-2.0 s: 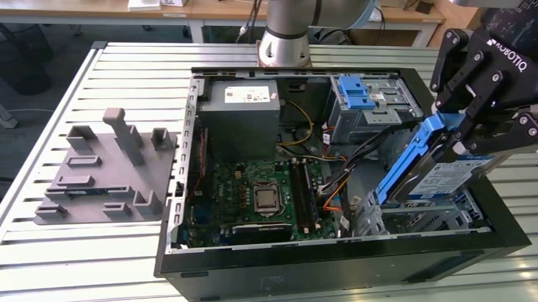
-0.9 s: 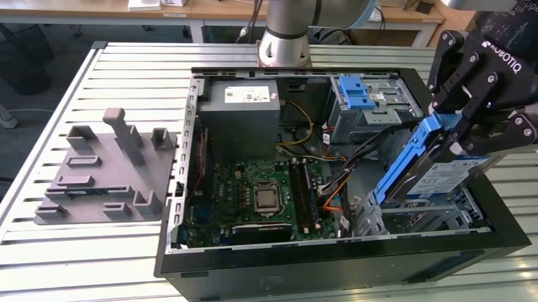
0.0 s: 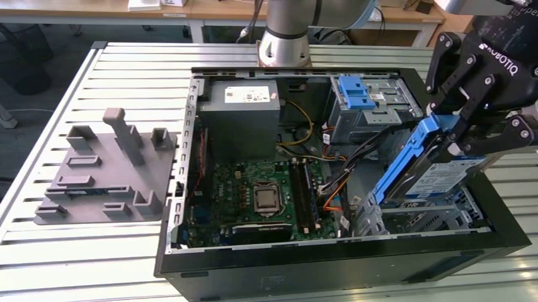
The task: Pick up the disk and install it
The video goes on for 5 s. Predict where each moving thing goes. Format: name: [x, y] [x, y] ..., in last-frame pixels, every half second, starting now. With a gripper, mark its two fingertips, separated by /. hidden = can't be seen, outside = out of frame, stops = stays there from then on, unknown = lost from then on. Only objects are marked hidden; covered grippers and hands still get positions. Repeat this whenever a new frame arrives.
hard disk in blue caddy: [434, 168] [433, 169] [432, 171] [430, 172] [429, 174] [428, 175] [427, 176] [426, 176] [426, 178] [423, 182] [417, 192]
gripper: [428, 137]/[439, 157] [426, 139]/[437, 158] [424, 141]/[435, 161] [422, 144]/[433, 164] [421, 147]/[431, 166] [419, 148]/[429, 168] [418, 150]/[428, 169] [418, 150]/[428, 169] [417, 152]/[427, 171] [415, 154]/[425, 173] [414, 156]/[423, 175]

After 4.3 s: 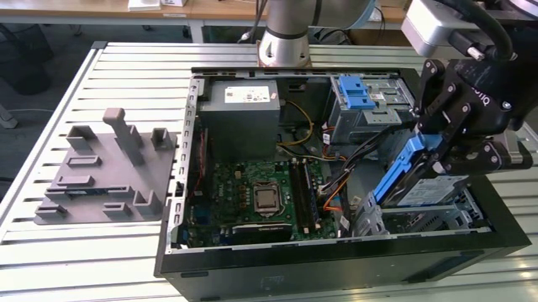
hard disk in blue caddy: [425, 179] [420, 188] [414, 197] [408, 206] [403, 216] stops
gripper: [416, 153]/[425, 172] [414, 156]/[423, 175] [414, 157]/[423, 175] [414, 156]/[423, 176] [411, 156]/[423, 180] [410, 165]/[416, 179] [411, 174]/[412, 175] [411, 174]/[411, 175] [411, 174]/[411, 175] [411, 174]/[411, 175] [416, 174]/[416, 175]

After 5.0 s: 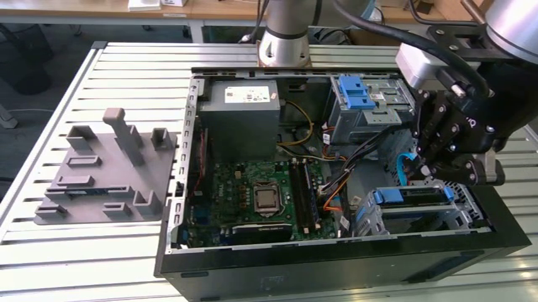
gripper: [416, 174]/[416, 175] [427, 174]/[427, 174] [430, 170]/[430, 170] [433, 165]/[433, 166] [441, 163]/[441, 164] [448, 160]/[448, 161] [445, 155]/[445, 155] [441, 149]/[441, 150] [439, 151]/[439, 152] [436, 149]/[437, 149] [432, 147]/[436, 153]

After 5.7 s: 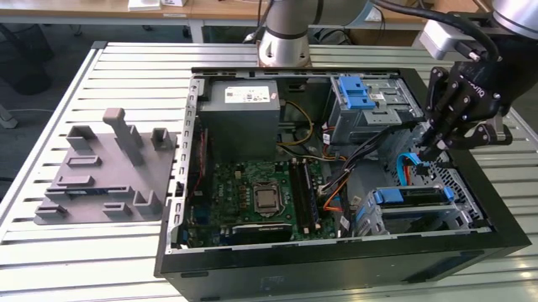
gripper: [427, 145]/[432, 153] [425, 146]/[429, 154] [424, 147]/[428, 155] [426, 149]/[427, 153] [426, 149]/[428, 153] [426, 149]/[428, 153] [426, 149]/[428, 153] [426, 149]/[428, 153] [427, 152]/[429, 155] [430, 158]/[432, 161] [432, 163]/[433, 167]

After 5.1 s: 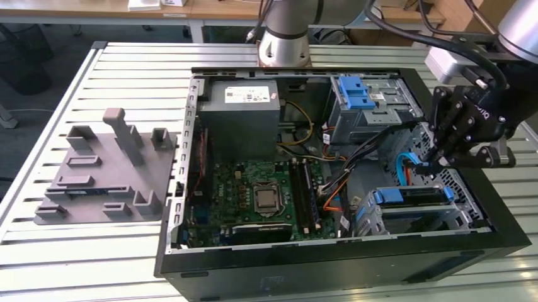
gripper: [431, 164]/[433, 168] [431, 169]/[433, 172] [431, 174]/[433, 178] [431, 175]/[433, 179] [431, 179]/[433, 183] [429, 181]/[431, 185] stops

